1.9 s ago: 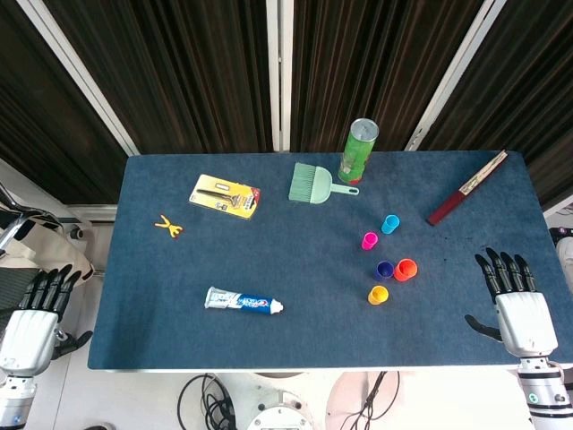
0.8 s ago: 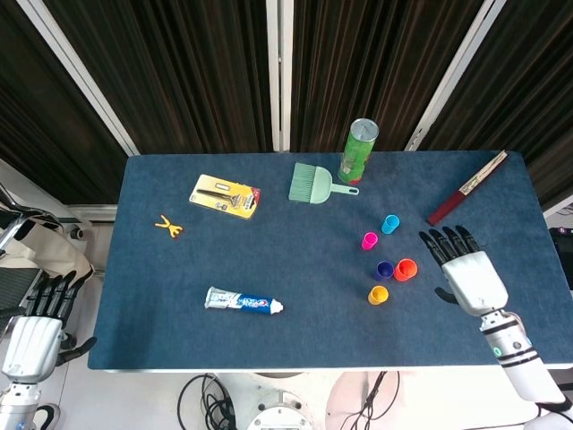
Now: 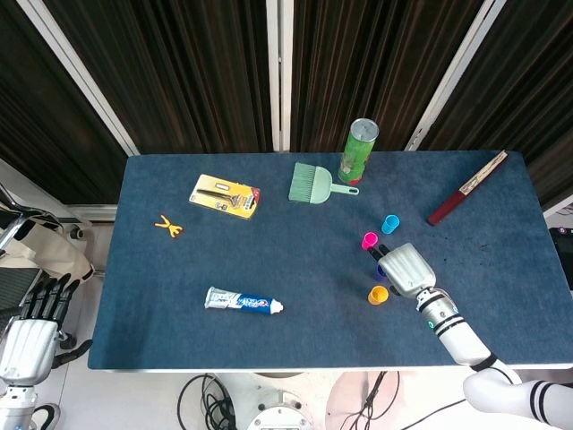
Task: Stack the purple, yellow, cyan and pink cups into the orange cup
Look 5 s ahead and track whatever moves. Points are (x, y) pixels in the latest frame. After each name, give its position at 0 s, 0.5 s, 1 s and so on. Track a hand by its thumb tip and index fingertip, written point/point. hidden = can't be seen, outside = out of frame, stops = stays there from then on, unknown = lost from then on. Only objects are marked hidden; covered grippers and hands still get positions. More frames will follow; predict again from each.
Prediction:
purple cup: (384, 271) (384, 271) hidden hidden (389, 265) (408, 267) (407, 269) hidden hidden (406, 269) (406, 269)
right robot hand: (391, 288)/(369, 249) (387, 284)/(369, 252) (382, 280)/(368, 255) (382, 279)/(369, 253) (388, 275)/(379, 248) (409, 278)/(401, 249) (411, 279)/(398, 243) (396, 292)/(378, 254) (391, 303)/(371, 267) (386, 309)/(367, 276) (380, 307)/(364, 279)

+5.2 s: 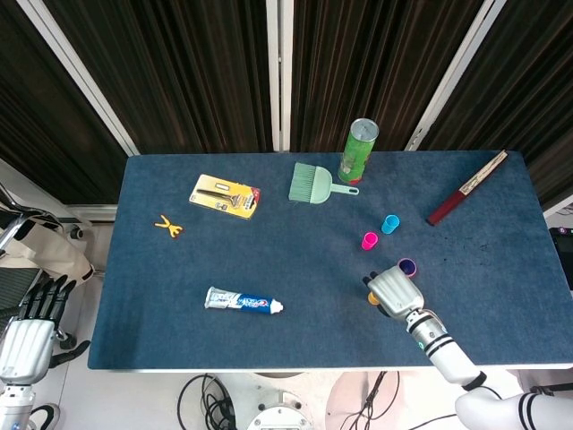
yellow cup: (378, 295) (380, 289) (410, 265) (412, 266) (408, 266) stops
right robot hand: (379, 305)/(364, 280) (381, 300)/(368, 275) (411, 276)/(405, 249) (412, 277)/(406, 250) (409, 276)/(403, 248) (413, 279)/(405, 248) (415, 251)/(412, 216) (405, 238)/(402, 201) (393, 236)/(392, 204) (387, 235)/(387, 209) (385, 232)/(386, 212)

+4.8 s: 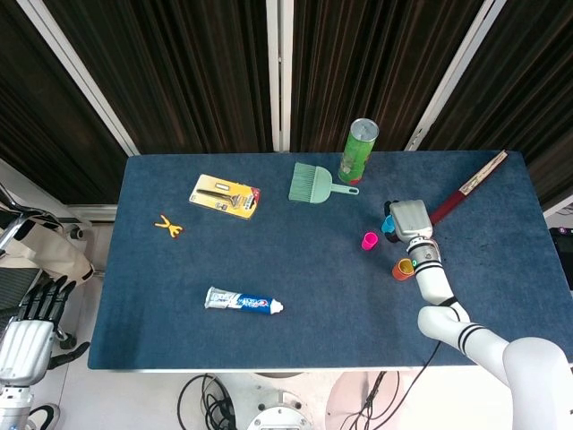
cyan cup: (390, 224) (389, 224) (390, 216) (408, 240) (409, 254) (408, 264) (406, 267) (406, 267) hidden hidden hidden
right robot hand: (385, 233)/(386, 211) (384, 231)/(385, 212) (385, 224)/(387, 204) (404, 249)/(404, 228) (405, 262)/(404, 241) (406, 274)/(402, 249) (404, 272)/(397, 242) (381, 245)/(377, 218) (368, 248)/(363, 221) (367, 248)/(363, 225) (366, 247)/(362, 227)

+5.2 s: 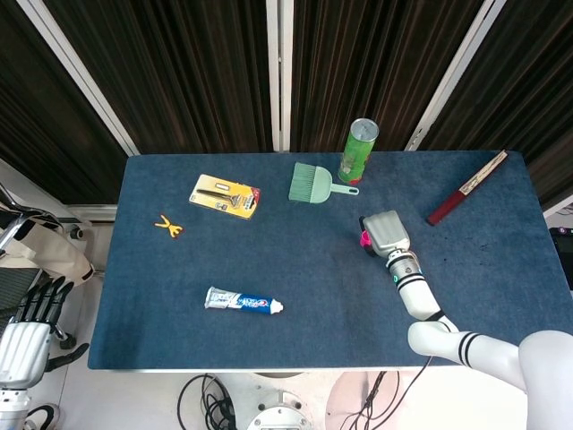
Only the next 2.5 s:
pink cup: (367, 238) (378, 232) (407, 255) (410, 262) (407, 264) (406, 266)
left robot hand: (89, 344)/(73, 283) (92, 344)/(78, 283) (97, 348)/(84, 287) stops
right robot hand: (365, 246)/(362, 227) (375, 241)/(373, 220) (406, 265)/(404, 244) (409, 271)/(407, 249) (408, 276)/(404, 252) (409, 281)/(404, 253)

